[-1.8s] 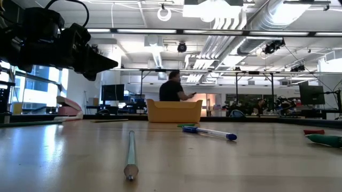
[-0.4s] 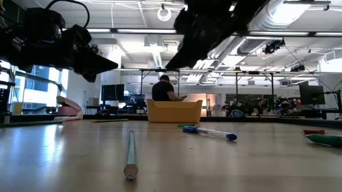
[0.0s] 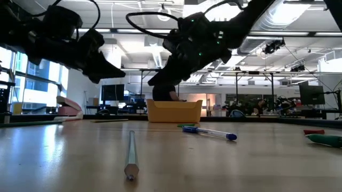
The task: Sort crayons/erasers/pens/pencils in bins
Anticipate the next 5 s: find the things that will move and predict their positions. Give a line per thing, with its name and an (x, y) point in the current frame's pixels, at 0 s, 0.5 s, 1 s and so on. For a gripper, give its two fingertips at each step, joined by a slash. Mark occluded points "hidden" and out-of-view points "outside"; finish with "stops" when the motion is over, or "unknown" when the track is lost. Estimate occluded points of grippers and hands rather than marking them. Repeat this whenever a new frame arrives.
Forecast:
yellow pencil: (110, 121) (110, 121) (110, 121) (112, 121) (114, 121) (111, 112) (116, 88) (142, 66) (169, 74) hidden hidden
robot's left gripper: (125, 75)/(125, 75) (126, 83)/(126, 83) (97, 105)/(99, 105) (96, 121)/(100, 121) (97, 124)/(97, 124) (90, 116)/(91, 116) (98, 90)/(98, 90) (130, 70)/(130, 70) (161, 83)/(161, 83) (162, 104)/(162, 104) (166, 101)/(166, 101)
robot's right gripper: (149, 83)/(149, 83) (173, 81)/(173, 81) (207, 72)/(207, 72) (213, 63)/(213, 63) (213, 62)/(213, 62) (213, 62)/(213, 62) (213, 64)/(213, 64) (213, 65)/(213, 65) stops

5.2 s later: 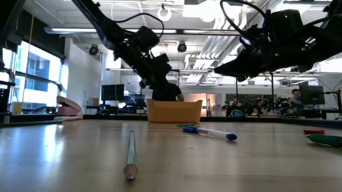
red crayon: (314, 132) (314, 132) (314, 132) (314, 132) (314, 132) (314, 132) (314, 132) (314, 132) (314, 131) (300, 119) (261, 96)
robot's left gripper: (171, 94)/(171, 94) (164, 65)/(164, 65) (147, 58)/(147, 58) (142, 61)/(142, 61) stops
robot's right gripper: (214, 71)/(214, 71) (217, 81)/(217, 81) (217, 90)/(217, 90) (259, 86)/(259, 87) (310, 102)/(297, 104) (303, 130)/(285, 129) (320, 129)/(296, 128) (324, 136)/(299, 134) (321, 135)/(306, 134) (306, 123)/(298, 123) (240, 87)/(238, 87)

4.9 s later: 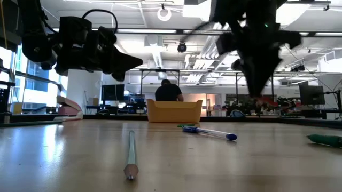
red crayon: (267, 101) (236, 76) (206, 51) (175, 26) (175, 24) (168, 44) (113, 50) hidden hidden hidden hidden
robot's left gripper: (142, 62)/(142, 62) (151, 65)/(149, 61) (172, 44)/(169, 34) (183, 32)/(180, 22) (182, 32)/(181, 29) (172, 52)/(172, 50) (112, 61)/(112, 59) outside outside outside outside
robot's right gripper: (257, 97)/(254, 97) (187, 52)/(187, 55) (177, 23)/(178, 26) (176, 12)/(177, 16) (178, 9)/(178, 16) (201, 39)/(202, 41) (215, 49)/(215, 49) (215, 47)/(215, 47) stops

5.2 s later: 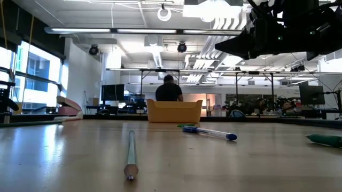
robot's left gripper: outside outside outside (57, 53)/(57, 53) (112, 66)/(112, 66) (115, 81)/(115, 81) (109, 92)/(109, 92) (116, 81)/(116, 81) (119, 63)/(119, 63) (116, 64)/(116, 64) (111, 73)/(111, 73)
robot's right gripper: (215, 47)/(215, 47) (215, 47)/(215, 47) (215, 47)/(215, 47) (215, 47)/(215, 47) (215, 47)/(215, 47) (215, 47)/(215, 47) (215, 48)/(215, 48) (208, 60)/(208, 60) (207, 78)/(207, 78) (194, 99)/(200, 101) (199, 123)/(209, 123)

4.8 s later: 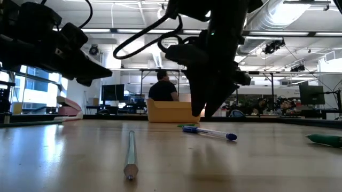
blue-capped clear pen: (209, 133) (212, 133) (218, 132) (235, 106) (244, 71) hidden hidden hidden hidden hidden hidden
robot's right gripper: (197, 115)/(208, 116) (199, 127)/(209, 127) (205, 135)/(212, 135) (220, 115)/(220, 115) (267, 46)/(268, 46) outside outside outside outside outside (260, 62)/(260, 62)

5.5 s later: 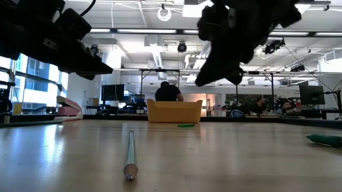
mint green pencil: (131, 156) (131, 156) (131, 156) (160, 149) (178, 123) (175, 112) (170, 88) (165, 57) (162, 34) (160, 26) (160, 24)
robot's left gripper: (111, 71)/(111, 71) (112, 72)/(112, 72) (112, 72)/(112, 72) (112, 78)/(112, 78) (108, 74)/(108, 74) (115, 60)/(115, 60) (119, 65)/(119, 63) (135, 32)/(133, 24) (157, 22)/(155, 9) (164, 8)/outside (162, 1)/outside
robot's right gripper: (197, 84)/(197, 84) (155, 96)/(156, 97) (121, 134)/(145, 137) (148, 146)/(153, 146) (167, 117)/(167, 117) (158, 107)/(158, 107) (168, 88)/(168, 88) (164, 44)/(164, 44) (161, 21)/(161, 21) (159, 18)/(159, 18) (160, 13)/(160, 13)

